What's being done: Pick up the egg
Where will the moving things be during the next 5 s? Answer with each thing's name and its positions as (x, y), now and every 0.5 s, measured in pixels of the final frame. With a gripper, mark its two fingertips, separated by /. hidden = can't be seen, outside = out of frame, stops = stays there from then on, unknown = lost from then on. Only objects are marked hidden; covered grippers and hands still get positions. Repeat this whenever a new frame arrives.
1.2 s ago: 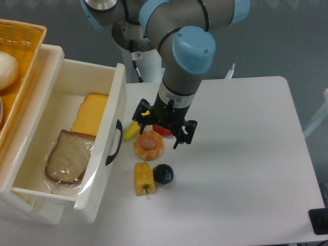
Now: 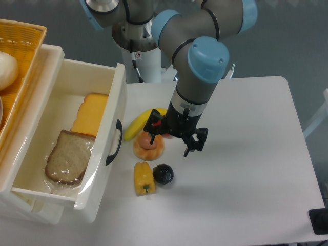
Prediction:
gripper: (184, 153)/(153, 141) (183, 159)/(154, 147) (184, 161)/(159, 144) (186, 158)/(168, 136) (180, 159)/(166, 135) (173, 157)/(163, 133) (163, 158)/(159, 132) (152, 152)/(150, 127) (146, 150)/(146, 126) (146, 149)/(145, 126) (146, 147)/(145, 130)

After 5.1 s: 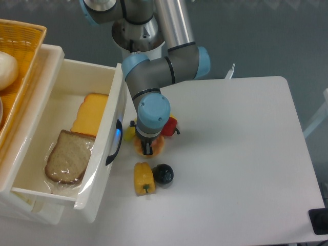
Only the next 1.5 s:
gripper: (146, 147)/(145, 132) (146, 144)/(146, 138) (148, 144)/(147, 140) (150, 146)/(150, 142)

